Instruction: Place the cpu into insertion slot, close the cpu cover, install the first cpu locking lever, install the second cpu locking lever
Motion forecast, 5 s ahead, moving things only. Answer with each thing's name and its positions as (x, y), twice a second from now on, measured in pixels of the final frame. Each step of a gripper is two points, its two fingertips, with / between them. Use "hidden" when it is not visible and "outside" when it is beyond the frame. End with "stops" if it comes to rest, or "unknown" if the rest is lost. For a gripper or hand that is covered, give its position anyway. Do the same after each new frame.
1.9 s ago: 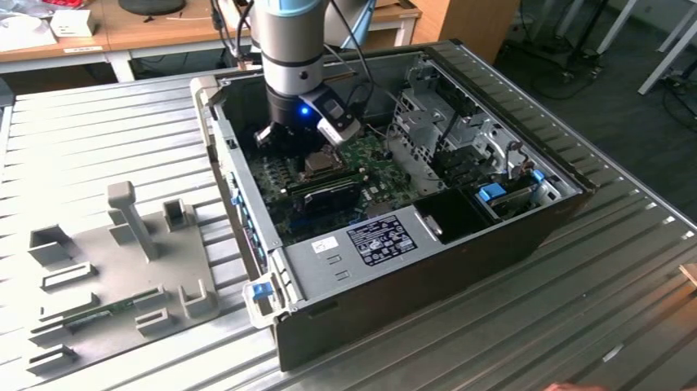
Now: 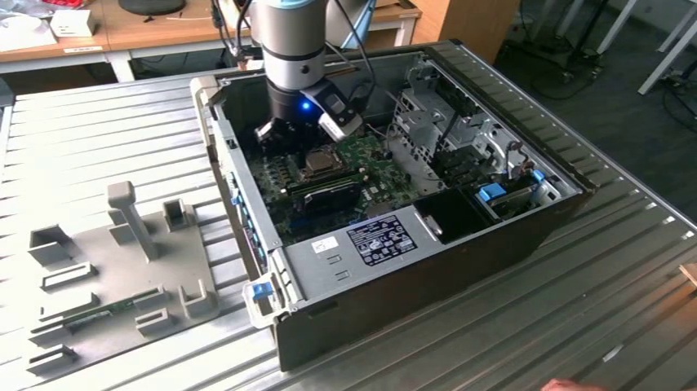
gripper: (302, 163)/(302, 164) (303, 163)/(303, 163) (304, 163)/(303, 163) (304, 163)/(304, 163) (306, 162)/(306, 162) (311, 161)/(311, 161) (318, 159)/(317, 159) (320, 158)/(320, 158) (320, 155)/(320, 156) stops

